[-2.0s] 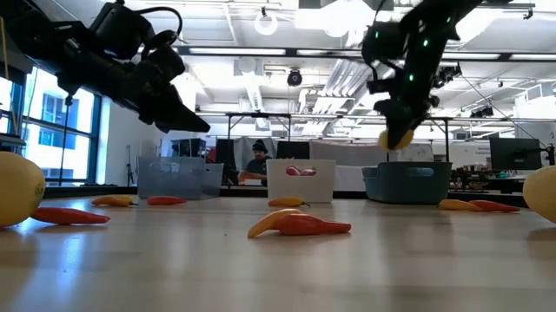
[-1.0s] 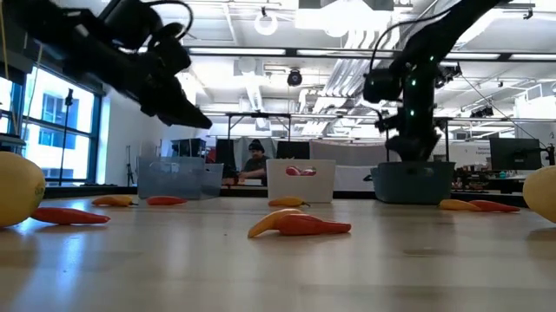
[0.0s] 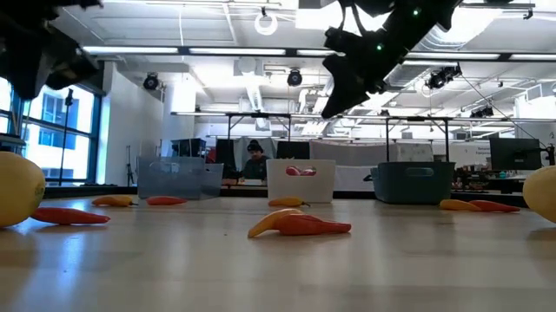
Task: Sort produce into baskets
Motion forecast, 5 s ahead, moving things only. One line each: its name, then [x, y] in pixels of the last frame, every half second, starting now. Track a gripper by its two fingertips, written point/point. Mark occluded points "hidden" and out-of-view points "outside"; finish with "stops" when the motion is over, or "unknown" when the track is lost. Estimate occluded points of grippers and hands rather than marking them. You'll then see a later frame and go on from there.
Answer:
yellow lemon: [10, 189] [17, 182] [36, 189] [46, 191] [44, 191] [50, 190] [85, 174] [149, 104] [204, 60] [224, 36] [237, 27]
red chili pepper: [67, 216] [66, 216] [74, 216] [90, 214] stops
robot's left gripper: [24, 102]/outside outside [3, 192]/outside [4, 173]/[2, 173] [70, 100]/outside [94, 161]/outside [114, 186]/[51, 194] [162, 118]/[129, 104] [207, 88]/[191, 61] [217, 65]/[204, 34] [236, 50]/[225, 18]
robot's right gripper: [323, 116]/[323, 116] [321, 118]/[321, 118] [323, 119]/[323, 119] [326, 116]/[326, 116] [329, 111]/[329, 111] [334, 116]/[334, 116] [334, 115]/[334, 115] [322, 86]/[323, 86] [289, 49]/[283, 54] [269, 9]/[259, 25] [240, 19]/[229, 30]

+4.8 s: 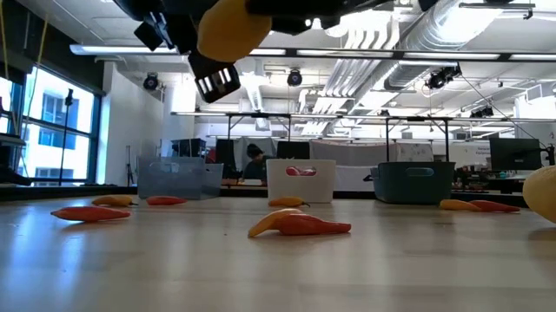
yellow lemon: [235, 27] [240, 27] [287, 49] [347, 105] [399, 153] [411, 161] hidden hidden hidden hidden hidden
yellow lemon: [547, 194] [547, 194] [547, 194] [547, 194] [547, 194] [547, 194] [547, 194] [547, 194] [547, 194] [547, 194] [511, 182]
robot's left gripper: [232, 52]/[221, 20] [240, 55]/[227, 20] [276, 82]/[260, 59] [281, 89]/[271, 69] [283, 81]/[274, 59] [283, 82]/[276, 62] [282, 85]/[275, 65] [281, 90]/[274, 71] [280, 90]/[274, 72] [277, 98]/[270, 79] [275, 100]/[269, 85]
robot's right gripper: [250, 7]/[240, 20] [238, 21]/[230, 29] [282, 53]/[280, 55] [354, 123]/[362, 120] [388, 157]/[399, 156] [398, 164]/[412, 163] [393, 154]/[410, 152] [404, 119]/[412, 125] [491, 118]/[513, 132] [541, 172]/outside [549, 198]/outside

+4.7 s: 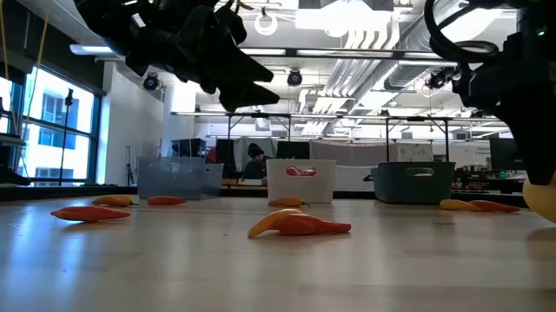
yellow lemon: [547, 194] [487, 173] [426, 153] [393, 150] [397, 165] hidden hidden hidden hidden hidden hidden
red chili pepper: [166, 200] [166, 200] [166, 200] [166, 200] [166, 200] [166, 200] [166, 200] [169, 197] [173, 192] [178, 184] [184, 161]
robot's left gripper: [277, 99]/[270, 80] [268, 99]/[263, 86] [261, 100]/[256, 89] [259, 101]/[253, 90] [259, 102]/[253, 90] [254, 113]/[248, 103] [197, 146]/[188, 140] [170, 188]/[166, 190] [166, 202]/[163, 205] [179, 179]/[179, 179] [189, 124]/[189, 124]
robot's right gripper: [544, 185]/outside [547, 194]/outside [403, 143]/[414, 142] [386, 148]/[396, 146] [383, 170]/[398, 166] [367, 140]/[379, 137] [340, 131]/[341, 131] [327, 111]/[328, 111] stops

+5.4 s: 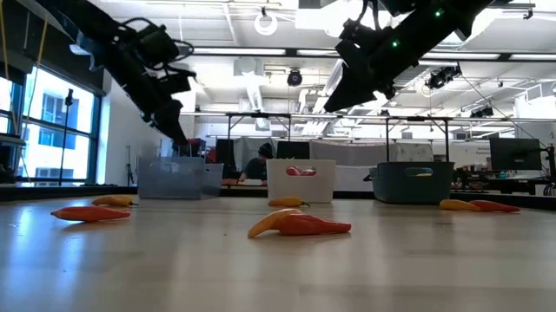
red chili pepper: [189, 143] [182, 192] stops
orange chili pepper: [276, 222] [276, 222] [276, 222] [276, 222] [271, 218] [228, 145] [207, 109] [186, 153] [184, 188] stops
red chili pepper: [310, 225] [310, 225] [310, 225] [310, 225] [404, 239] [427, 242] stops
robot's left gripper: [185, 143]/[186, 143] [194, 145]/[195, 145] [204, 94]/[204, 94] [203, 73]/[203, 73] [201, 78]/[201, 78] [195, 74]/[195, 74] [185, 47]/[185, 47] [180, 41]/[180, 41] [181, 43]/[181, 43] [181, 45]/[181, 45] [181, 51]/[181, 51]
robot's right gripper: [325, 109]/[327, 110] [319, 107]/[321, 108] [313, 139]/[306, 146] [297, 199]/[282, 204] [289, 221]/[283, 222] [234, 153]/[234, 153] [213, 110]/[214, 110] [193, 154]/[193, 154] [188, 160]/[200, 161] [211, 116]/[212, 116] [243, 136]/[243, 136]

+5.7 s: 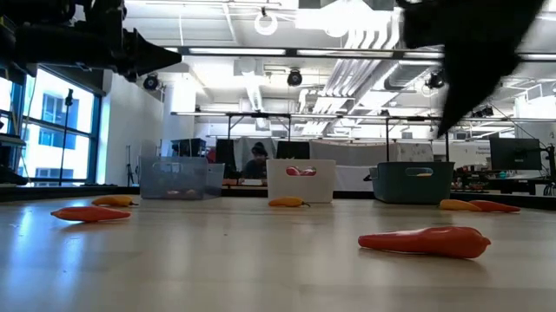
orange chili pepper: hidden hidden hidden hidden [460, 164] [245, 107] [220, 133] [196, 159] [184, 177] [180, 188] [180, 191]
robot's right gripper: [431, 138]/[431, 138] outside outside outside [481, 173]/[477, 173] [250, 117]/[250, 117] [196, 131]/[196, 131] [191, 161]/[193, 161] [190, 150]/[198, 151] [229, 136]/[229, 136] [338, 114]/[338, 114]

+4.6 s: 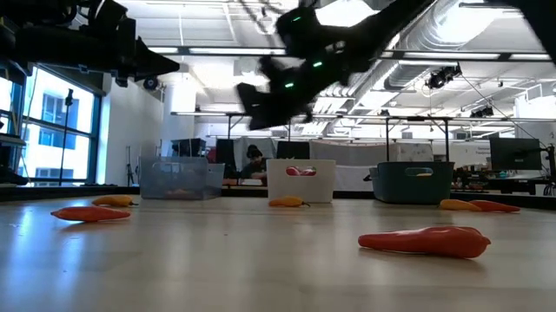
red chili pepper: [493, 206] [493, 206] [491, 204] [485, 195] [478, 185] [439, 170] [288, 135] [217, 124] [201, 166] [191, 191] [191, 192]
robot's left gripper: [179, 66]/[179, 66] [179, 66]/[179, 66] [179, 66]/[179, 66] [181, 69]/[181, 69] [181, 69]/[181, 69] [180, 74]/[180, 74] [180, 77]/[180, 77] [180, 76]/[180, 76] [180, 77]/[180, 77] [178, 63]/[178, 63] [161, 81]/[161, 81]
robot's right gripper: [247, 128]/[247, 128] [367, 122]/[367, 122] [470, 172]/[472, 172] [488, 198]/[490, 197] [493, 209]/[493, 208] [438, 162]/[438, 163] [283, 140]/[283, 140] [214, 122]/[214, 122] [196, 157]/[196, 157] [189, 158]/[196, 161] [201, 138]/[202, 138]

